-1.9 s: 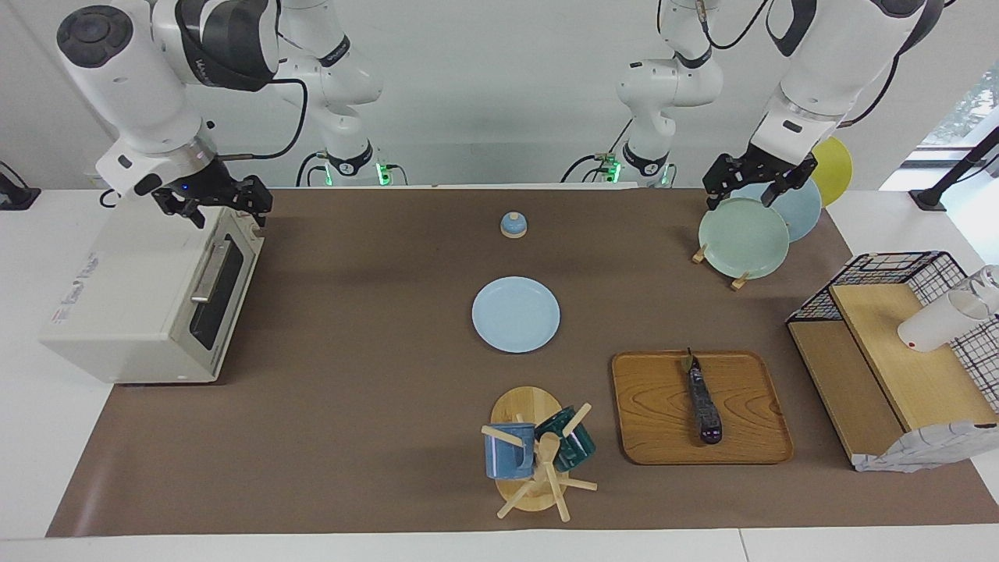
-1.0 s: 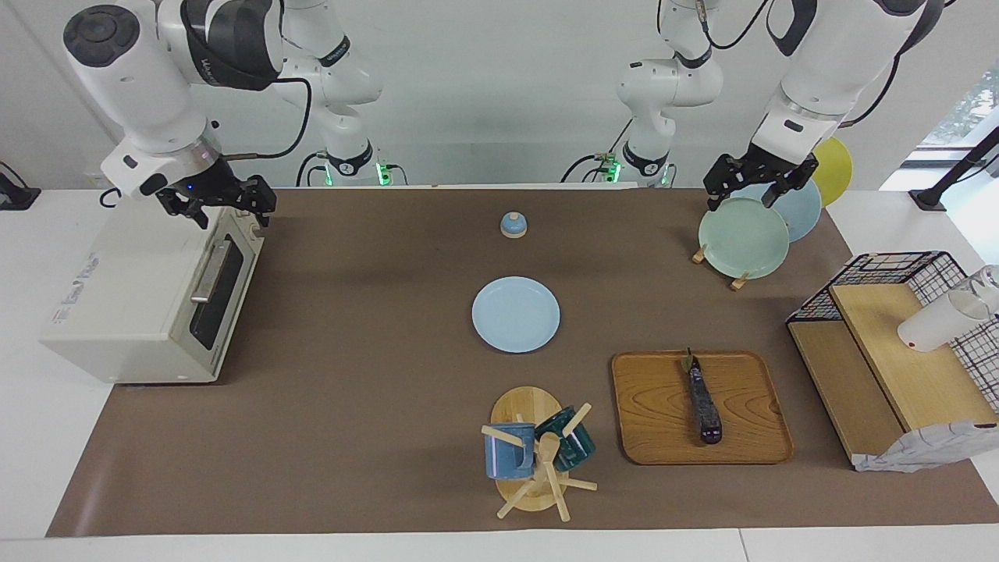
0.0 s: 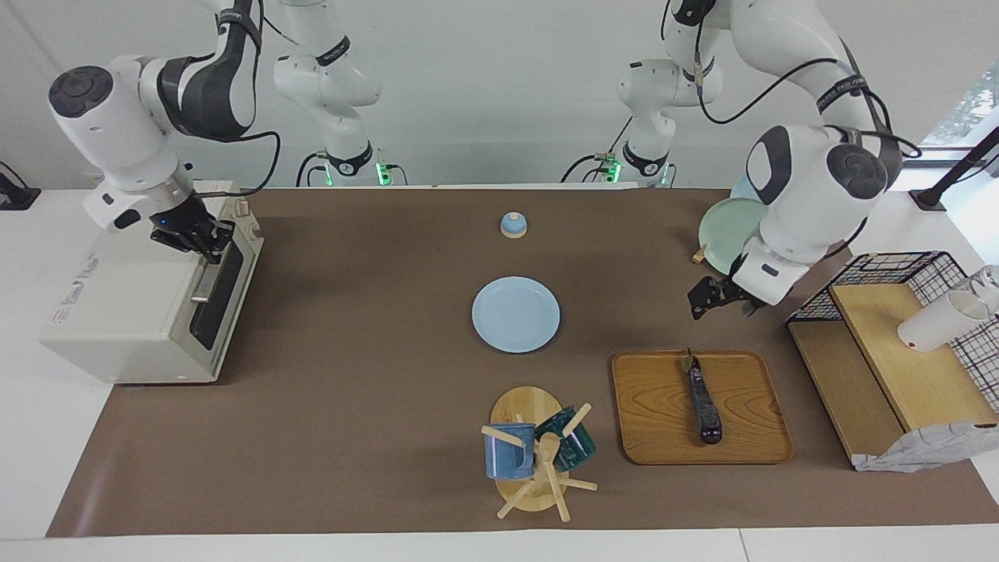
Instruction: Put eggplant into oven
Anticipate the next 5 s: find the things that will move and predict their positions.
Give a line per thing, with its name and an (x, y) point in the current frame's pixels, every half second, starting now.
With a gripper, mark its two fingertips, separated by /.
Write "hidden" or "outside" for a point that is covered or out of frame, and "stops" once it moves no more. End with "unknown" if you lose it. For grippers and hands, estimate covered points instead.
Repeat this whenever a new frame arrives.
dark purple eggplant: (704, 401) (704, 401) (704, 401) (706, 404) (705, 378) (657, 339) (567, 304) (522, 303) (511, 312) stops
oven door with glass window: (220, 295) (220, 295) (229, 295) (260, 306) (269, 312) stops
robot's left gripper: (698, 315)/(745, 312) (684, 384)/(729, 387) (688, 395)/(730, 400) (697, 399)/(713, 401) (693, 391)/(707, 393) (662, 321)/(677, 322) (545, 296)/(559, 297) (514, 301)/(527, 302) (522, 298)/(560, 300) (660, 292)/(705, 291) (704, 259)/(752, 257)
robot's right gripper: (215, 261)/(216, 261) (217, 267)/(218, 267) (239, 271)/(240, 271) (302, 302)/(303, 302) (319, 322)/(319, 322) (328, 321)/(328, 321) (320, 318)/(340, 315) (312, 318)/(349, 312) (324, 319)/(361, 311) (449, 284)/(487, 275) (534, 316)/(567, 308)

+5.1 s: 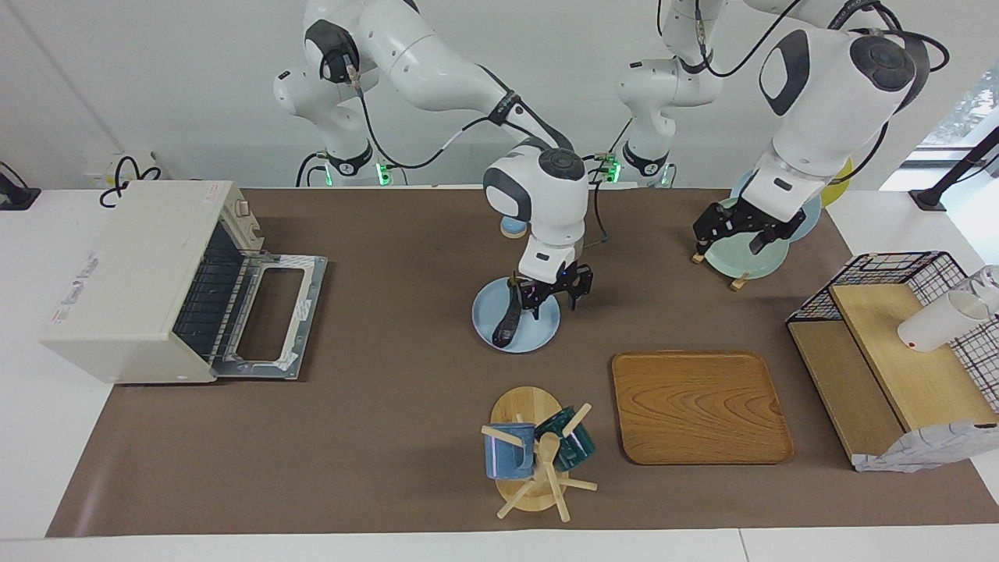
dark purple eggplant: (509, 314) (510, 311) (528, 315) (500, 320) (423, 324) (294, 307) (225, 313) (196, 311) (202, 306) stops
light blue plate: (515, 314) (517, 314) (518, 317) (502, 321) (431, 324) (300, 306) (236, 312) (207, 308) (214, 301) stops
robot's left gripper: (704, 250)/(753, 249) (700, 221)/(749, 221) (714, 207)/(764, 205) (721, 205)/(772, 204) stops
robot's right gripper: (538, 319)/(571, 310) (559, 315)/(581, 309) (556, 316)/(568, 312) (551, 312)/(553, 311) (475, 321)/(476, 321) (345, 305)/(346, 305) (285, 306)/(287, 306) (244, 302)/(245, 302) (261, 297)/(262, 297) (262, 294)/(276, 294) (352, 312)/(352, 312)

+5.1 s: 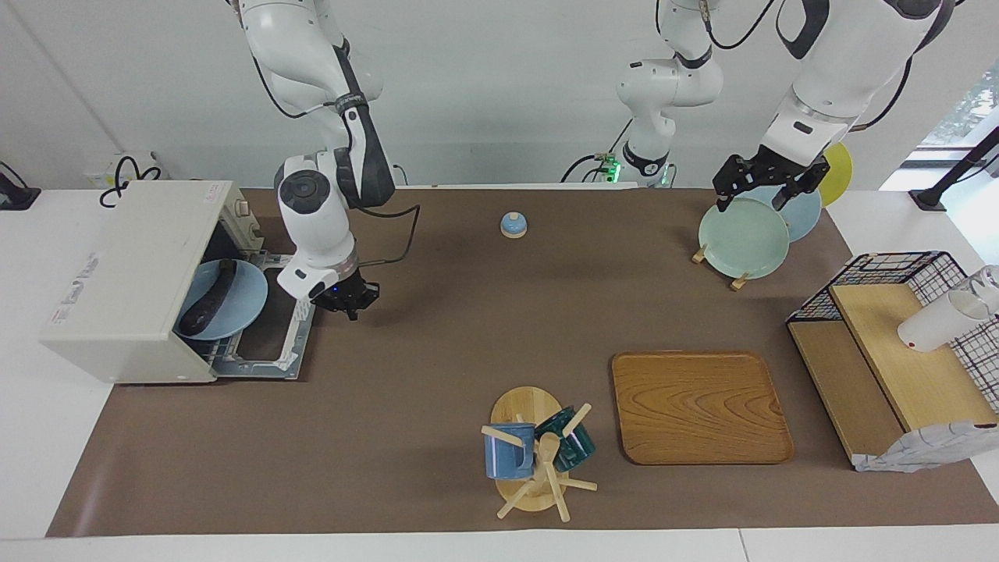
light blue plate: (220, 300) (219, 300) (217, 300) (215, 298) (200, 295) (186, 295) stops
oven door with glass window: (273, 315) (273, 315) (273, 315) (272, 314) (248, 302) (227, 295) stops
robot's right gripper: (353, 318)/(353, 318) (326, 322)/(327, 322) (317, 320)/(317, 320) (315, 319)/(316, 319) (273, 302)/(274, 301) (210, 284)/(210, 284) (223, 270)/(223, 270) (246, 244)/(254, 242) (223, 230)/(266, 225) (216, 224)/(273, 221) (206, 222)/(263, 221)

